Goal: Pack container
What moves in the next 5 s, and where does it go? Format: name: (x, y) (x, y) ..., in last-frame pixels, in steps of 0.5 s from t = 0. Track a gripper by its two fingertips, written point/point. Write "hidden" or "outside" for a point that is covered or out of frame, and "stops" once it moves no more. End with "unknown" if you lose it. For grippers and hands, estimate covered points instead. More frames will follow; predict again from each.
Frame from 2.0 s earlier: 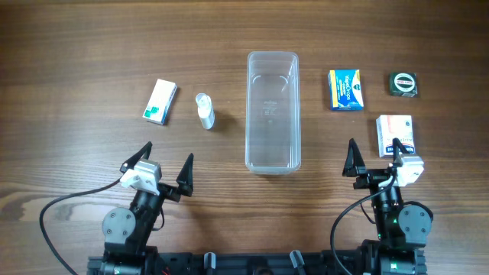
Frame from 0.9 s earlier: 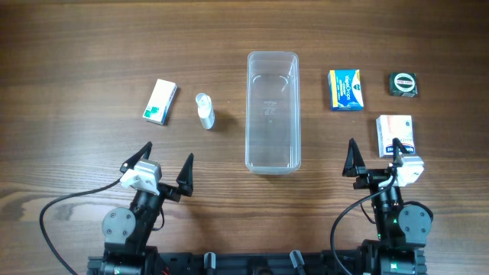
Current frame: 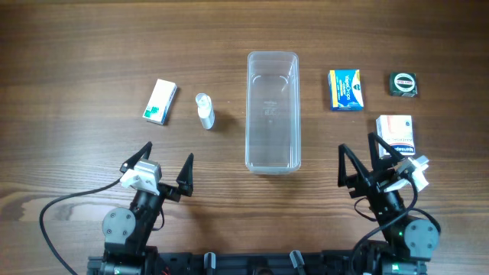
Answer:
blue and yellow cough drops box: (345, 90) (345, 90) (345, 90) (345, 90) (345, 90) (345, 91) (329, 89) (290, 86) (279, 91) (271, 92) (274, 107)
robot's right gripper: (344, 145)/(371, 133) (358, 77)/(398, 77) (344, 91)/(380, 96) (336, 82)/(372, 81) (328, 91)/(361, 90) (331, 95)/(356, 94) (334, 89)/(359, 90) (273, 92)/(302, 91) (262, 98)/(288, 99) (257, 96)/(284, 97) (258, 95)/(288, 96)

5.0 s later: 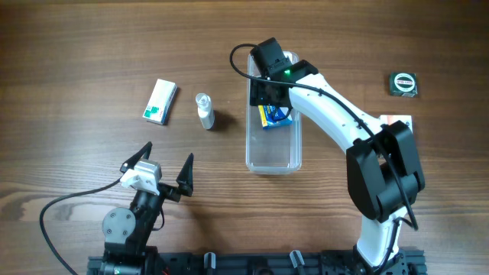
blue and yellow cough drops box: (274, 107) (276, 108) (275, 106) (276, 103) (276, 98) (276, 95) stops
robot's right gripper: (258, 95)/(288, 96) (276, 121)/(285, 120) (279, 124)/(279, 124) (276, 124)/(277, 124) (274, 117)/(275, 117) (276, 113)/(276, 113) (274, 114)/(275, 114) (277, 85)/(310, 81) (372, 107)/(417, 115) (384, 115)/(429, 115) (384, 134)/(424, 132)

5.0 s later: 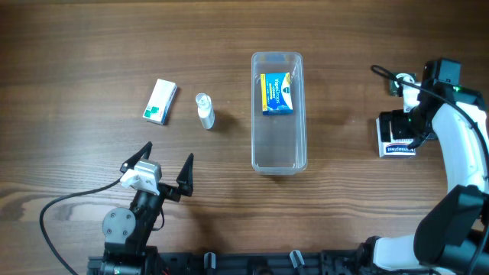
robot's right gripper: (384, 134)/(424, 132) (376, 142)/(413, 140) (376, 139)/(412, 137) (374, 135)/(411, 135) (374, 131)/(410, 131) (374, 124)/(407, 139) (377, 113)/(410, 129) (374, 124)/(411, 128) (375, 123)/(412, 124) (372, 128)/(408, 130) (372, 130)/(405, 132)

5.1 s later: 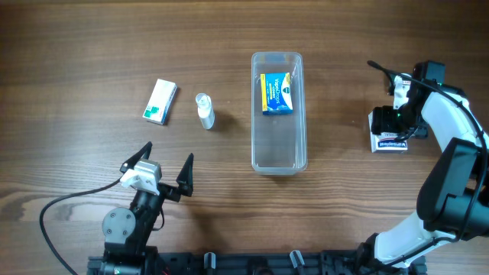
white Hansaplast box: (388, 131) (385, 115) (361, 98) (321, 92) (281, 86) (273, 88) stops
robot's right gripper: (374, 130)/(404, 132) (371, 124)/(396, 129) (342, 66)/(367, 70) (272, 69)/(301, 66) (265, 83)/(293, 83) (261, 83)/(289, 84) (263, 85)/(292, 85) (282, 102)/(283, 102) (276, 120)/(276, 120) (273, 117)/(273, 117) (269, 112)/(270, 112)

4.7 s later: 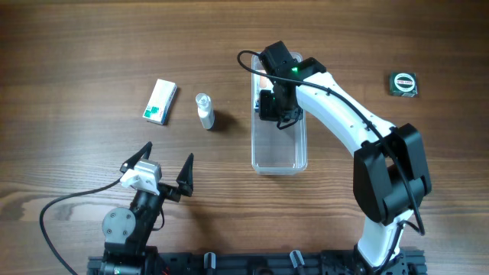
robot's right gripper: (271, 116)/(271, 116) (269, 109)/(270, 109) (270, 106)/(271, 106) (272, 104)/(273, 104) (274, 100)/(274, 100) (316, 64)/(329, 66) (439, 42)/(484, 60) (402, 59)/(445, 54) (395, 65)/(433, 64) (391, 75)/(425, 75) (389, 80)/(423, 80)

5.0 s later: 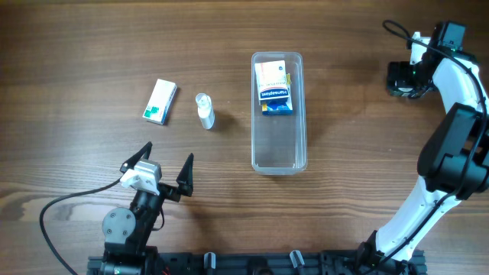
small dark green box: (403, 84) (403, 84) (403, 84) (392, 82) (340, 72) (295, 66) (279, 74) (272, 78) (271, 78) stops
robot's right gripper: (389, 80)/(423, 80) (384, 87)/(418, 88) (388, 86)/(414, 87) (388, 86)/(411, 88) (379, 49)/(403, 51) (276, 73)/(298, 67) (263, 84)/(285, 82) (264, 80)/(286, 78) (263, 79)/(287, 78) (262, 83)/(285, 82) (258, 84)/(280, 84)

